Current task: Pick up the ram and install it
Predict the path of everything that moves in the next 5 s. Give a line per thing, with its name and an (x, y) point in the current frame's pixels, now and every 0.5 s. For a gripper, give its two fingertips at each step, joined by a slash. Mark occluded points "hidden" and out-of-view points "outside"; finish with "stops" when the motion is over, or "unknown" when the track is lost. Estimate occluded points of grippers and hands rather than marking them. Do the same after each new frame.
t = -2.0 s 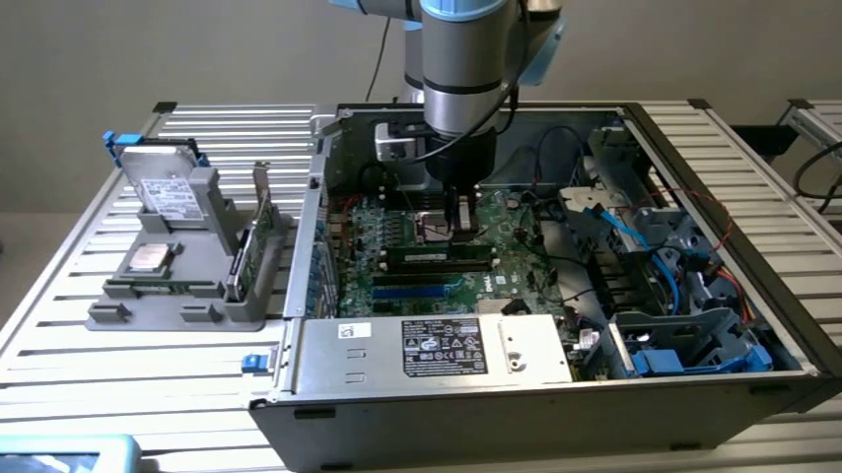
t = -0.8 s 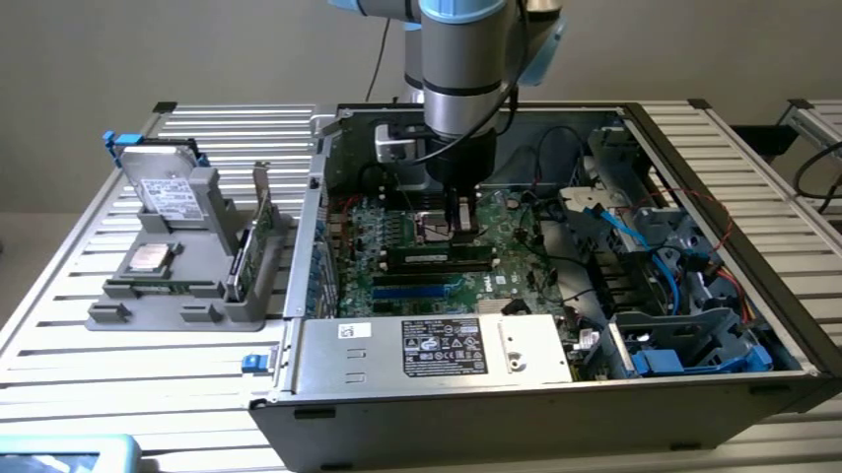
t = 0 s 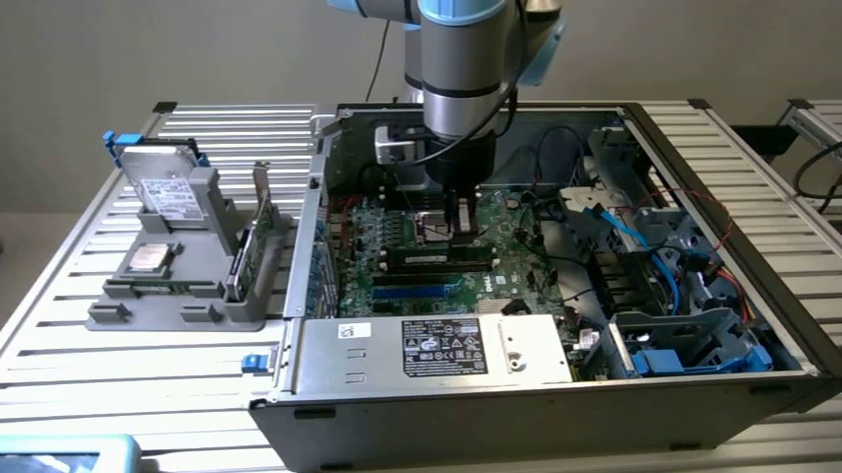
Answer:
gripper: (456, 254)/(456, 255) (456, 254)/(456, 256) (456, 253)/(456, 257) (457, 248)/(458, 254) (464, 240)/(465, 245) (469, 236)/(470, 242) stops

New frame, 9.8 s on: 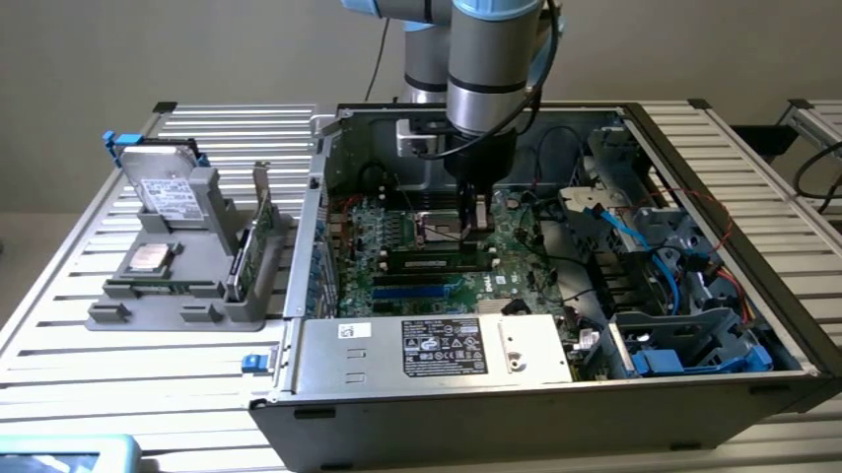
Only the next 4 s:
gripper: (467, 252)/(467, 252) (467, 253)/(467, 253) (467, 253)/(467, 253) (467, 253)/(467, 254) (467, 254)/(467, 254) (464, 249)/(464, 249) (450, 249)/(450, 249) (439, 250)/(439, 250) (434, 252)/(434, 252)

